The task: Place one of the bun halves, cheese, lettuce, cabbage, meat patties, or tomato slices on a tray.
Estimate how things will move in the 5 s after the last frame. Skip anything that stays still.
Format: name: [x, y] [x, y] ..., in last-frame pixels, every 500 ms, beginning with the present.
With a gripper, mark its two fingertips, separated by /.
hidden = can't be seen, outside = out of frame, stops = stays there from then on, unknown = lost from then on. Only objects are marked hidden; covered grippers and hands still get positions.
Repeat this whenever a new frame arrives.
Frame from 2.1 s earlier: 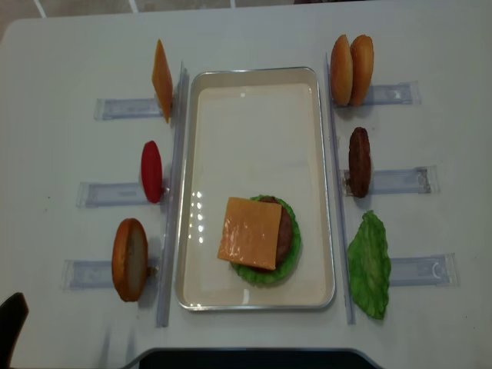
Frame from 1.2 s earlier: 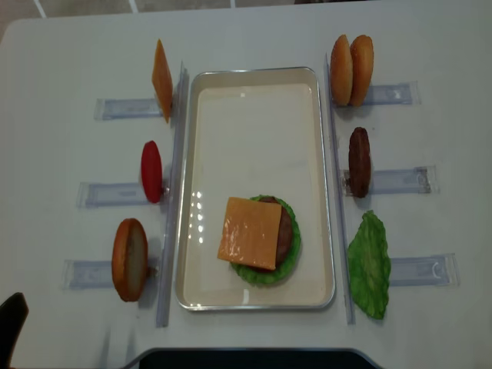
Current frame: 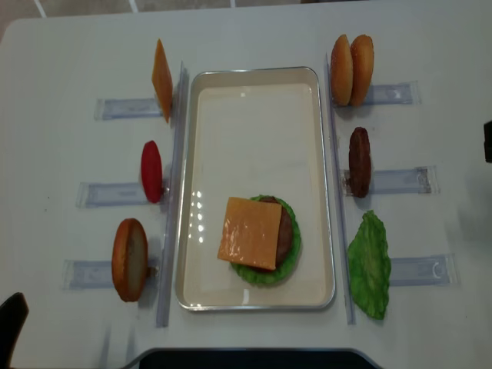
right gripper: [485, 132]/[486, 155] [467, 51]/[470, 82] [447, 36]/[486, 37] [416, 36]/[452, 38] [366, 42]/[401, 41] [331, 46]/[365, 44] [322, 50]/[356, 47] [327, 54]/[360, 52] [326, 62]/[359, 59] [326, 69]/[358, 64] [328, 74]/[356, 68]

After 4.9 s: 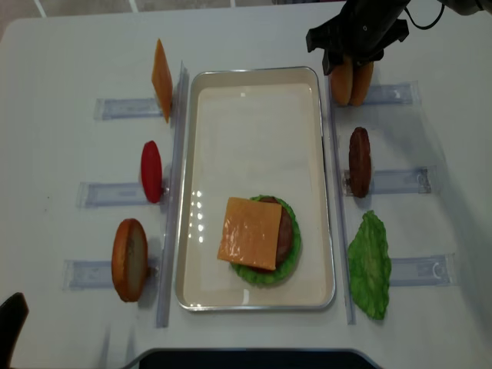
sesame top bun half: [341, 70] [341, 71] [341, 71] [341, 71] [341, 71] [338, 59] [321, 87] [304, 115] [271, 162] [249, 192] [243, 206]
right gripper: [327, 74]/[357, 68] [333, 73]/[352, 68] [333, 73]/[352, 69] [334, 74]/[352, 69] [334, 73]/[353, 68] [331, 58]/[351, 54] [315, 84]/[334, 83] [299, 110]/[317, 112] [267, 158]/[285, 161] [245, 190]/[263, 191] [240, 202]/[258, 204]

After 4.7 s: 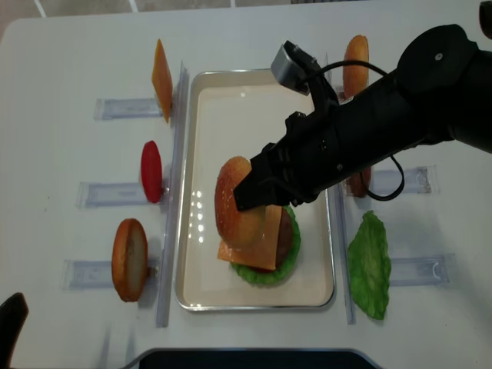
sesame top bun half: [241, 203] [245, 208] [249, 213] [252, 218] [252, 222] [252, 226] [255, 228] [260, 228] stops
right gripper: [237, 201]/[254, 202] [242, 203]/[260, 205] [248, 205]/[265, 208] [252, 206]/[270, 210] [251, 208]/[270, 212] [251, 210]/[270, 215] [258, 202]/[279, 206] [280, 176]/[303, 178] [330, 144]/[358, 148] [424, 119]/[447, 132] [480, 117]/[484, 136]

